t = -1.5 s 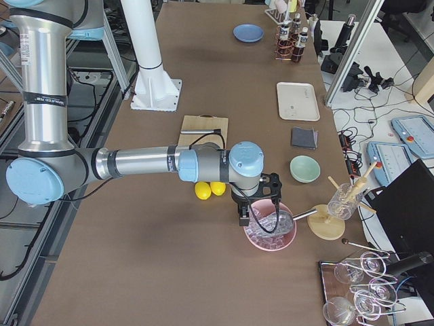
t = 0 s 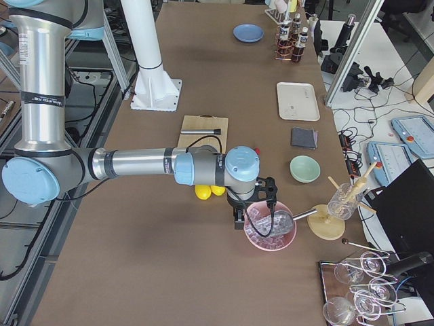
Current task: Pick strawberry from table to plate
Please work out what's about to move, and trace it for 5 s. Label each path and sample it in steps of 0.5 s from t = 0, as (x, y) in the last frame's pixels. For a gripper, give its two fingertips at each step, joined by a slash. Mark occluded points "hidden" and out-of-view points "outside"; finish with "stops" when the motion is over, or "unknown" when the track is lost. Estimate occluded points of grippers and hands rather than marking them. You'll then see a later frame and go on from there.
robot's left gripper: outside outside outside outside outside outside outside (250, 9)/(248, 13) (251, 19)/(250, 23) (251, 26)/(249, 31) (249, 27)/(247, 32)
robot's right gripper: (238, 199)/(239, 224) (238, 199)/(238, 224) (238, 198)/(239, 222) (238, 197)/(239, 222) (239, 197)/(240, 221) (242, 190)/(244, 214) (251, 176)/(254, 198) (259, 164)/(262, 185) (263, 156)/(265, 176) (264, 154)/(266, 174) (265, 151)/(266, 171)

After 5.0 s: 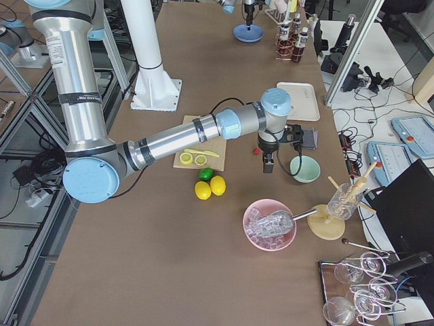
blue plate: (248, 33) (248, 33) (250, 32) (253, 31) (253, 38) (251, 46) (252, 56) (251, 69) (244, 78) (238, 88) (234, 95)
robot's left gripper: (250, 27)/(247, 32) (248, 28)/(247, 31) (247, 28)/(247, 29) (254, 24)/(254, 24) (256, 26)/(256, 26) (249, 37)/(249, 38) (247, 50)/(247, 50) (242, 63)/(243, 63) (228, 77)/(228, 77) (228, 85)/(228, 85) (228, 86)/(228, 86)
robot's right gripper: (265, 151)/(266, 171) (265, 151)/(266, 171) (264, 151)/(266, 171) (265, 152)/(266, 172) (264, 150)/(266, 169) (265, 144)/(267, 162) (265, 136)/(266, 153) (259, 134)/(259, 151) (256, 134)/(256, 149) stops

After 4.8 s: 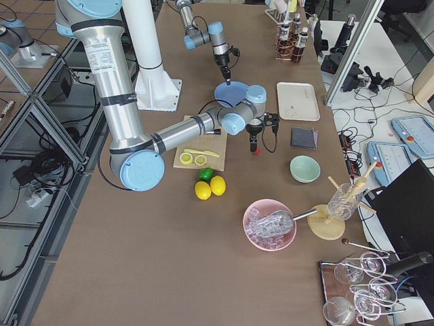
red strawberry: (256, 151) (256, 151) (256, 151) (257, 150) (258, 149) (259, 148) (252, 131) (244, 115) (240, 108) (236, 105) (233, 101)
robot's left gripper: (228, 86)/(228, 86) (228, 84)/(229, 85) (230, 77)/(234, 80) (234, 72)/(239, 75) (235, 71)/(239, 74) (238, 67)/(243, 71) (246, 54)/(248, 58) (247, 38)/(246, 43) (246, 30)/(245, 34) (247, 26)/(246, 30) (249, 24)/(247, 29)
robot's right gripper: (253, 136)/(253, 151) (253, 136)/(253, 150) (257, 136)/(257, 150) (259, 141)/(259, 154) (258, 146)/(258, 156) (260, 146)/(260, 150) (263, 128)/(263, 132) (249, 112)/(248, 116) (236, 104)/(236, 108) (234, 98)/(234, 102) (234, 99)/(234, 102)

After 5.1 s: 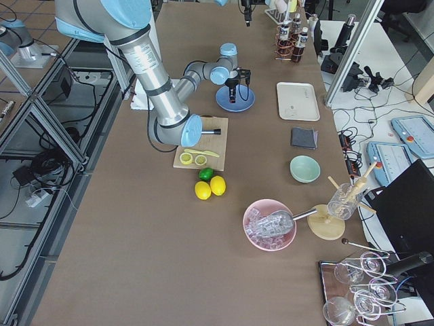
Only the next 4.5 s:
robot's left gripper: (249, 23)/(247, 28) (250, 22)/(248, 27) (250, 22)/(248, 27) (250, 22)/(249, 27) (251, 21)/(249, 26) (252, 14)/(250, 20) outside/(250, 3) outside outside outside
robot's right gripper: (234, 99)/(233, 102) (232, 98)/(232, 101) (232, 97)/(232, 100) (232, 96)/(232, 100) (235, 89)/(234, 99) (245, 93)/(244, 104) (258, 124)/(261, 137) (262, 165)/(268, 183) (254, 195)/(260, 218) (247, 208)/(252, 232)

